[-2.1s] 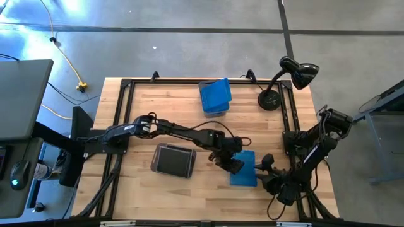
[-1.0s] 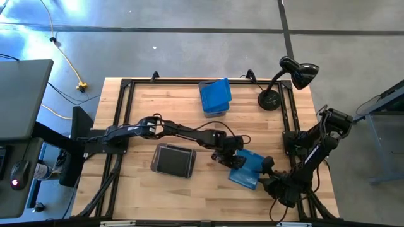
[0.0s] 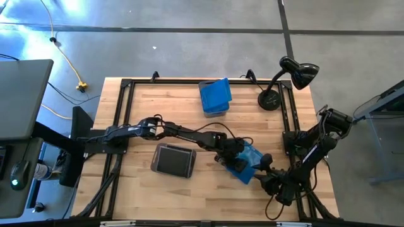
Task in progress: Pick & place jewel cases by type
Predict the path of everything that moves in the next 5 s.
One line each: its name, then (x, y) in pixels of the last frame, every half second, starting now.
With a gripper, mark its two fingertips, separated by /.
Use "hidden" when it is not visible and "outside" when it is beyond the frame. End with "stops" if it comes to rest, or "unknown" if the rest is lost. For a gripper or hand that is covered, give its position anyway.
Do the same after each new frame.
blue jewel case: (244, 163) (244, 164) (252, 167) (257, 158) (254, 134) (238, 106) (218, 86) (216, 91) (216, 94) stops
robot's left gripper: (236, 172)/(241, 174) (237, 173)/(240, 175) (244, 175)/(245, 176) (247, 158)/(248, 158) (248, 136)/(248, 136) (228, 100)/(229, 100) (213, 88)/(214, 88) (209, 95)/(210, 96) (211, 91)/(216, 95) (236, 96)/(242, 102) (226, 107)/(231, 115)
robot's right gripper: (253, 175)/(251, 167) (254, 176)/(252, 168) (261, 183)/(258, 173) (271, 190)/(268, 182) (271, 189)/(269, 183) (270, 188)/(269, 183) (270, 188)/(269, 183) (271, 190)/(269, 184) (272, 191)/(269, 185) (272, 191)/(269, 186) (274, 181)/(272, 175)

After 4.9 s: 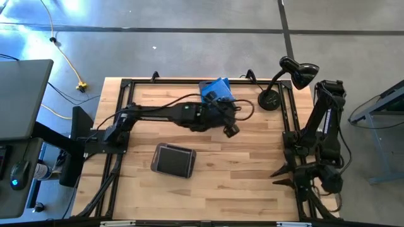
robot's left gripper: (232, 105)/(237, 113) (208, 117)/(215, 123) (211, 116)/(218, 122) (212, 117)/(219, 123) (213, 120)/(219, 126) (193, 127)/(200, 133) (173, 111)/(180, 118) (179, 123)/(181, 131) (171, 121)/(171, 128) (169, 123)/(169, 131) (165, 122)/(165, 130)
robot's right gripper: (273, 184)/(271, 178) (260, 150)/(261, 145) (234, 126)/(234, 126) (218, 113)/(218, 113) (210, 112)/(210, 112) (226, 114)/(226, 114) (258, 120)/(258, 120) (257, 130)/(257, 130) stops

